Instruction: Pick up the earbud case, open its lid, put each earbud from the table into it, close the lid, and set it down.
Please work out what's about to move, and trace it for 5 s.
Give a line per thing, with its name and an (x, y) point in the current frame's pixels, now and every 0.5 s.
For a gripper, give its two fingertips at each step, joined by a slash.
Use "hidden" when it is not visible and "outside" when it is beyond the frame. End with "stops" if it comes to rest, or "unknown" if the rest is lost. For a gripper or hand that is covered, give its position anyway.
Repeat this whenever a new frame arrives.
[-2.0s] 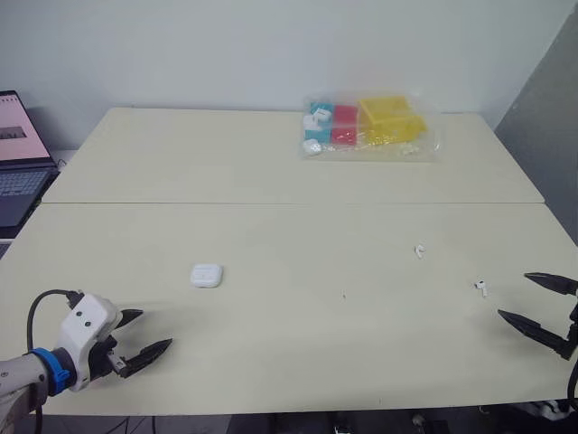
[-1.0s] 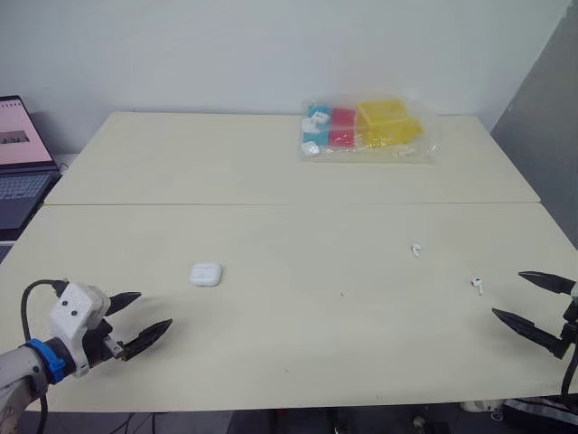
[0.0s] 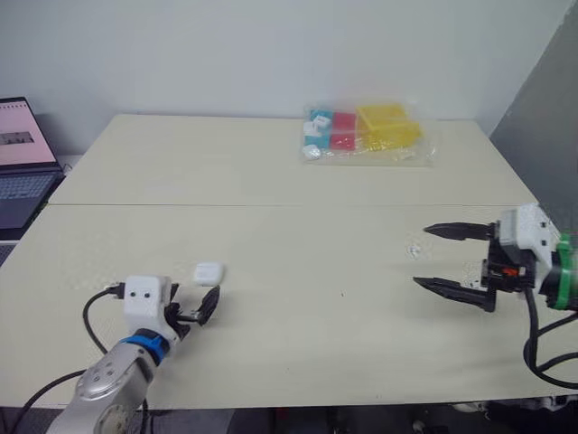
white earbud case: (207, 275) (207, 275) (207, 275) (207, 276) (208, 276) (269, 279) (319, 265) (331, 275) stops
left gripper: (178, 284)/(219, 286) (180, 281)/(221, 281) (184, 277)/(226, 277) (188, 276)/(225, 278) (192, 275)/(224, 279) (260, 270)/(282, 290) (318, 247)/(327, 282) (333, 255)/(338, 293) stops
right gripper: (423, 230)/(413, 278) (390, 209)/(383, 256) (388, 212)/(381, 259) (387, 213)/(380, 261) (385, 214)/(378, 262) (386, 221)/(377, 265) (383, 243)/(367, 273) (350, 266)/(335, 283) (340, 270)/(328, 285) (336, 273)/(326, 283) (334, 272)/(325, 279)

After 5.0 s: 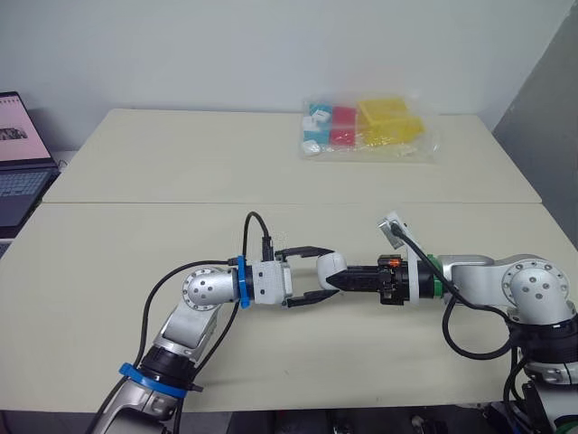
white earbud case: (331, 271) (340, 271) (364, 253) (356, 257) (350, 259) (350, 260) (348, 256) (342, 246) (337, 236) (340, 243) (341, 244)
left gripper: (335, 251)/(340, 290) (308, 252)/(313, 297) (327, 238)/(340, 277) (336, 237)/(347, 278) (342, 240)/(351, 278) (345, 249)/(351, 272) (342, 250)/(349, 265) (337, 242)/(344, 255) (332, 234)/(340, 245) (336, 239)/(342, 252) (337, 242)/(343, 255)
right gripper: (334, 272)/(325, 279) (344, 268)/(336, 281) (364, 245)/(363, 262) (357, 248)/(356, 267) (353, 249)/(351, 269) (352, 250)/(351, 270) (352, 244)/(351, 268) (351, 224)/(349, 260) (350, 205)/(347, 252) (348, 202)/(344, 245) (348, 203)/(345, 244)

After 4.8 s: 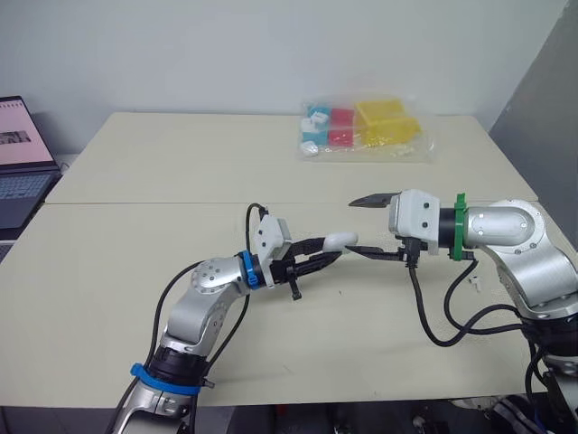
white earbud case: (340, 243) (342, 245) (338, 243) (338, 250) (344, 257) (345, 257) (345, 258) (344, 258) (341, 261) (338, 266) (336, 267)
white earbud with black spot: (478, 286) (478, 286) (478, 286) (478, 286) (478, 286) (478, 286) (478, 285) (480, 284) (449, 305) (464, 305) hidden
left gripper: (336, 240)/(342, 252) (338, 245)/(344, 259) (334, 245)/(340, 258) (333, 251)/(339, 265) (338, 259)/(344, 273) (340, 259)/(346, 274) (340, 259)/(346, 274) (340, 259)/(345, 274) (337, 262)/(342, 278) (333, 267)/(339, 282) (332, 268)/(337, 283)
right gripper: (348, 204)/(344, 246) (350, 200)/(345, 242) (391, 194)/(380, 234) (455, 211)/(432, 238) (489, 251)/(458, 269) (493, 269)/(463, 283) (487, 274)/(467, 283) (480, 278)/(471, 282) (445, 297)/(443, 311) (459, 298)/(461, 311) (458, 292)/(459, 315)

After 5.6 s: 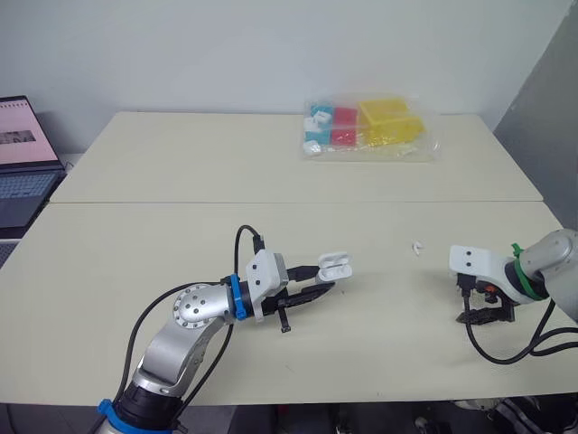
white earbud case: (334, 268) (334, 267) (333, 267) (336, 251) (340, 225) (339, 216) (339, 216) (338, 215) (333, 217) (327, 219) (322, 222)
white earbud with black spot: hidden hidden hidden hidden (356, 193) (351, 199) (349, 208) (348, 213) (343, 216) (337, 218) (331, 221)
left gripper: (330, 269)/(335, 283) (330, 268)/(335, 283) (330, 268)/(335, 282) (332, 253)/(339, 266) (337, 227)/(345, 240) (336, 219)/(344, 231) (335, 219)/(343, 232) (334, 217)/(342, 231) (330, 219)/(338, 232) (324, 221)/(332, 233) (318, 223)/(326, 235)
right gripper: (458, 284)/(456, 320) (459, 287)/(458, 313) (459, 290)/(461, 306) (424, 255)/(423, 267) (366, 195)/(360, 208) (350, 189)/(343, 202) (349, 199)/(342, 211) (354, 205)/(341, 229) (391, 220)/(372, 247) (435, 238)/(410, 265) (479, 255)/(449, 283)

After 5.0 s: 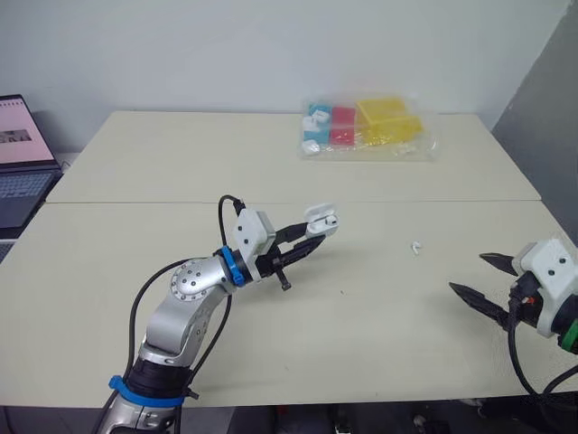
white earbud case: (322, 222) (321, 224) (322, 225) (322, 226) (322, 230) (321, 234) (319, 237) (318, 240) (318, 242) (322, 240) (323, 240)
white earbud with black spot: (331, 221) (331, 224) (331, 225) (331, 226) (331, 230) (331, 234) (329, 237) (328, 240) (328, 241) (332, 239) (333, 239)
white earbud: (416, 249) (416, 249) (416, 249) (417, 252) (421, 267) (425, 281) (430, 291) (435, 301) (438, 307) (437, 306) (433, 300)
left gripper: (318, 223)/(326, 235) (317, 227)/(324, 240) (318, 227)/(325, 240) (319, 229)/(326, 241) (318, 232)/(325, 245) (317, 236)/(325, 248) (316, 239)/(323, 251) (314, 242)/(322, 255) (315, 244)/(323, 256) (318, 242)/(326, 255) (320, 241)/(328, 254)
right gripper: (479, 255)/(449, 283) (453, 241)/(418, 260) (432, 234)/(402, 250) (425, 237)/(402, 249) (419, 258)/(409, 270) (418, 272)/(417, 285) (425, 274)/(424, 292) (431, 276)/(431, 299) (435, 278)/(434, 305) (434, 281)/(433, 309) (429, 284)/(429, 305)

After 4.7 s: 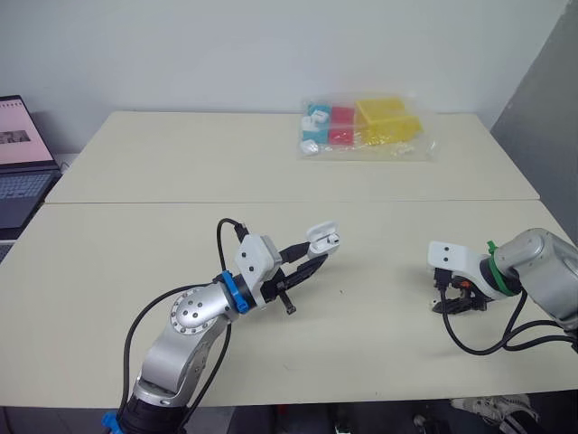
white earbud case: (323, 240) (323, 240) (325, 233) (328, 219) (328, 212) (327, 212) (326, 213) (324, 214) (322, 212) (322, 213) (328, 217)
white earbud with black spot: (333, 239) (333, 239) (335, 232) hidden hidden hidden hidden hidden (331, 212) (332, 212) (337, 216)
white earbud: (436, 306) (431, 297) (394, 247) (342, 201) (321, 195) (320, 201) (318, 207) (318, 212) (319, 215) (319, 217) (324, 221)
left gripper: (320, 241)/(328, 254) (320, 241)/(328, 254) (322, 235)/(330, 247) (325, 221)/(334, 234) (325, 215)/(334, 227) (323, 215)/(332, 227) (322, 215)/(330, 228) (322, 217)/(330, 230) (319, 214)/(328, 227) (319, 216)/(328, 229) (323, 220)/(332, 231)
right gripper: (433, 282)/(432, 310) (426, 285)/(427, 302) (388, 240)/(387, 253) (338, 193)/(332, 206) (320, 186)/(312, 198) (319, 192)/(311, 203) (318, 198)/(309, 209) (319, 203)/(311, 213) (325, 197)/(295, 231) (353, 179)/(322, 218) (365, 145)/(346, 182)

